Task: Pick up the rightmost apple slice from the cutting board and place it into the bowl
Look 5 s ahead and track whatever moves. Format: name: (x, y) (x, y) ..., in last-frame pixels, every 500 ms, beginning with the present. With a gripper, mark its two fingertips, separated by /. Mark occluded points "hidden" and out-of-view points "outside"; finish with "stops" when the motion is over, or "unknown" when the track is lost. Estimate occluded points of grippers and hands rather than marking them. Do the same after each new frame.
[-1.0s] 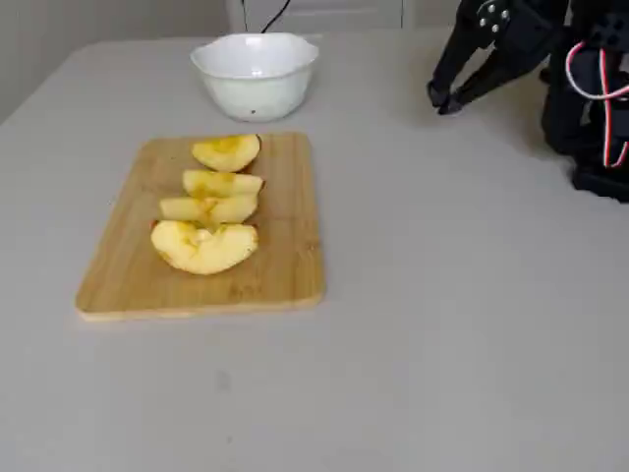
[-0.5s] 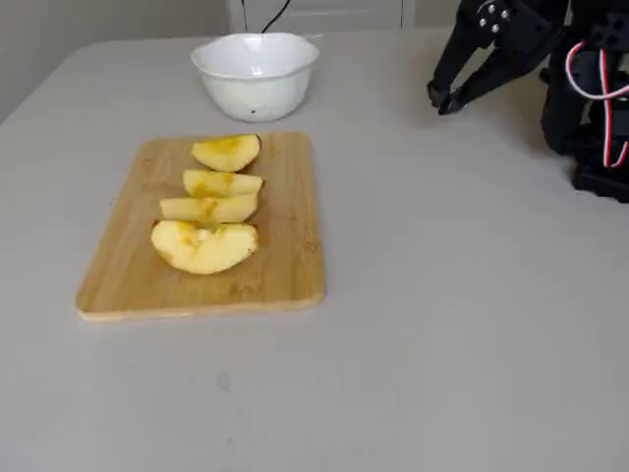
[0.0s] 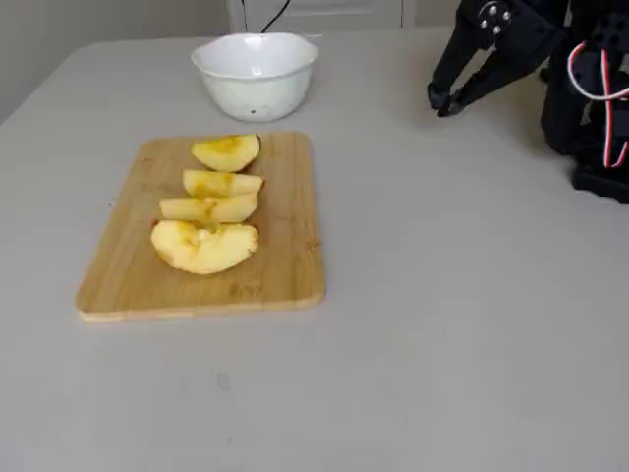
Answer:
yellow apple slice: (227, 152) (227, 152) (227, 152) (227, 152) (227, 152) (227, 152) (234, 150) (236, 149) (237, 149) (231, 135) (213, 66)
black robot gripper: (435, 107)/(440, 115) (405, 83)/(409, 89) (375, 59)/(379, 63) (327, 84)/(305, 95) (275, 120)/(221, 140) (263, 137)/(214, 166) (257, 136)/(222, 165) (254, 136)/(225, 163) (251, 137)/(228, 159) (245, 125)/(223, 143) (224, 75)/(198, 88)

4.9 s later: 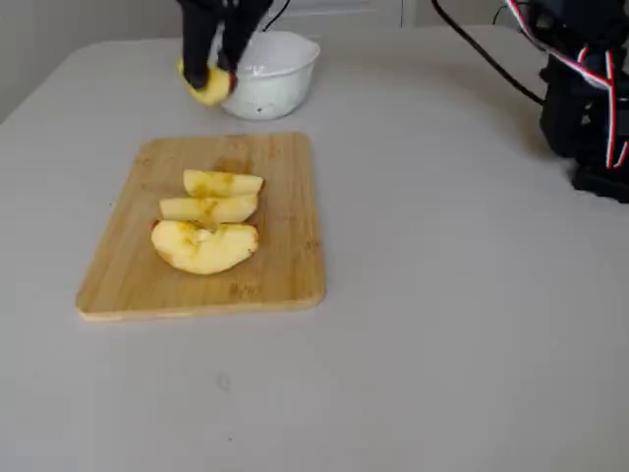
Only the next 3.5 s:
yellow apple slice: (207, 83) (234, 1) (247, 49) (255, 78) hidden hidden hidden hidden
black robot gripper: (224, 75)/(198, 88) outside outside (260, 16)/(218, 0) outside (398, 56)/(403, 63) (418, 110)/(423, 118) (426, 132)/(431, 140)

